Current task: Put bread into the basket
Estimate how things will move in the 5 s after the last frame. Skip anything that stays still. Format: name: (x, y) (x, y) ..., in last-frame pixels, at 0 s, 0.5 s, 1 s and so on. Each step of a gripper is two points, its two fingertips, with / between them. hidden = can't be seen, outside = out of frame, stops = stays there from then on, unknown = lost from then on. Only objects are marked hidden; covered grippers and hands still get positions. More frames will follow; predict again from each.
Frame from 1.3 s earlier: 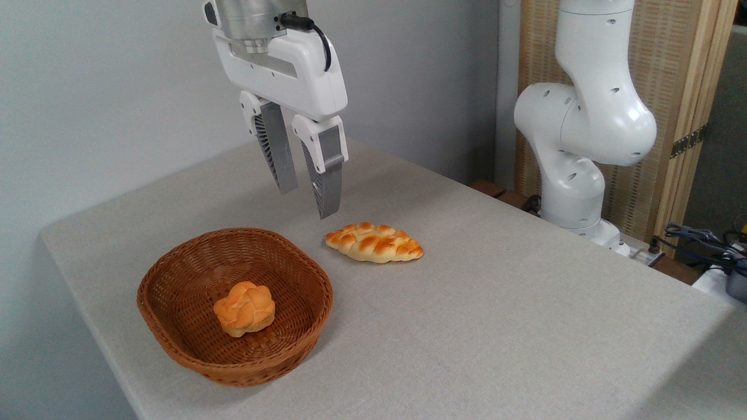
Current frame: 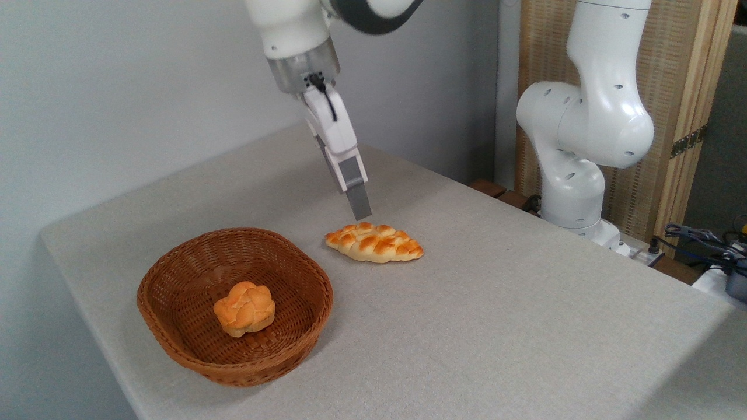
long braided bread: (375, 243) (375, 243) (375, 243) (375, 244) (370, 224) (269, 228) (218, 254) (219, 273) (219, 285) stops
robot gripper: (363, 217)/(349, 196) (369, 242)/(369, 214) (375, 261)/(385, 228) (375, 252)/(382, 233) (372, 230)/(378, 212) (284, 236)/(282, 219) (236, 262)/(231, 245) (233, 268)/(227, 238) (262, 248)/(246, 213) (308, 219)/(279, 190) (319, 218)/(284, 192)

